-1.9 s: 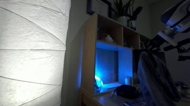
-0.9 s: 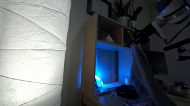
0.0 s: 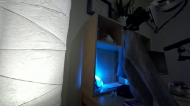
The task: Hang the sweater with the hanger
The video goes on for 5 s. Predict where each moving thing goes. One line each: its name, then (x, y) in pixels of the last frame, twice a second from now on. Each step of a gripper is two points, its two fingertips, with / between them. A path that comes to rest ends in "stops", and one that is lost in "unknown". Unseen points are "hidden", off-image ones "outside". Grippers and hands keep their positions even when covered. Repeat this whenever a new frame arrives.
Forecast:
grey sweater: (141, 71) (133, 70) (128, 71) (125, 73) (124, 74) (116, 70) (119, 68) (122, 68) (126, 68) (128, 70) (126, 71)
black hanger: (129, 34) (123, 32) (121, 33) (121, 36) (118, 41) (117, 41) (120, 42) (123, 42) (125, 43) (124, 45) (122, 46)
white wire hanger: (128, 33) (122, 31) (120, 33) (119, 35) (117, 39) (116, 40) (119, 40) (122, 41) (124, 42) (123, 44) (121, 45)
gripper: (125, 32)/(123, 29) (118, 28)/(117, 26) (116, 31)/(115, 29) (116, 34)/(115, 32) (114, 37)/(112, 35) (113, 39)/(111, 37) (114, 39)/(112, 37) (116, 40)/(114, 38) (119, 41)/(117, 40) (117, 43)/(115, 42) (116, 43)/(114, 42)

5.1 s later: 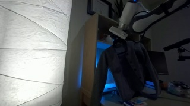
grey sweater: (126, 71) (131, 69) (142, 68) (138, 68) (131, 68) (130, 68) (130, 70) (129, 69) (129, 68) (126, 66) (122, 63)
black hanger: (122, 46) (126, 45) (133, 43) (128, 44) (123, 44) (123, 45) (123, 48) (123, 45) (123, 42) (119, 41) (115, 39)
white wire hanger: (121, 45) (125, 44) (132, 42) (127, 43) (123, 43) (123, 44) (123, 47) (122, 44) (122, 42) (117, 40) (113, 38)
gripper: (116, 44)/(114, 43) (120, 43)/(118, 42) (126, 41)/(124, 40) (119, 42)/(117, 41) (117, 41)/(114, 40) (117, 41)/(114, 40) (116, 45)/(113, 43) (115, 41)/(112, 40) (113, 38)/(110, 37) (109, 38)/(107, 38) (107, 37)/(105, 37)

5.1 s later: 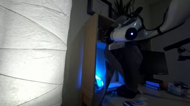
grey sweater: (121, 62) (116, 59) (115, 60) (116, 65) (118, 69) (117, 70) (116, 69) (115, 67) (114, 61) (111, 62) (104, 64)
black hanger: (114, 39) (110, 37) (109, 38) (112, 41) (114, 43) (113, 45) (110, 46) (109, 44) (108, 41) (105, 42) (97, 45)
white wire hanger: (112, 38) (108, 36) (107, 37) (110, 39) (112, 41) (111, 43) (108, 44) (107, 43) (107, 41) (103, 42) (95, 45)
gripper: (107, 37)/(104, 38) (103, 37)/(101, 37) (102, 38)/(100, 38) (105, 38)/(103, 38) (108, 41)/(106, 40) (106, 43)/(104, 43) (103, 45)/(101, 45) (103, 43)/(101, 44) (102, 41)/(101, 42) (100, 43)/(98, 45) (91, 50)/(90, 52)

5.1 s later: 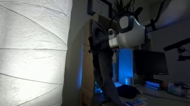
grey sweater: (104, 65) (99, 63) (93, 65) (95, 70) (101, 74) (100, 74) (95, 74) (98, 81) (101, 86) (101, 87) (101, 88)
black hanger: (96, 46) (93, 43) (91, 42) (99, 44) (105, 50) (106, 52) (106, 50) (104, 59) (101, 67) stops
white wire hanger: (94, 45) (91, 42) (90, 40) (98, 41) (104, 45) (104, 46) (103, 43) (102, 53) (99, 66) (100, 69) (100, 72)
gripper: (90, 50)/(89, 52) (89, 47)/(88, 49) (85, 39)/(84, 39) (97, 37)/(97, 36) (104, 43)/(104, 42) (105, 42)/(106, 40) (105, 37)/(107, 34) (102, 46)/(103, 42) (100, 60)/(99, 57) (99, 62)/(98, 60) (100, 60)/(99, 56)

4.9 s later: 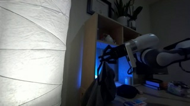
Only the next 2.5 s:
black hanger: (101, 69) (102, 66) (103, 64) (106, 54) (110, 41) (113, 31)
white wire hanger: (100, 71) (99, 78) (98, 85) (97, 86) (95, 84) (94, 82)
gripper: (100, 61)/(99, 58) (102, 55)/(101, 51) (102, 58)/(102, 54) (103, 54)/(102, 51) (108, 28)/(107, 24) (108, 34)/(107, 31)

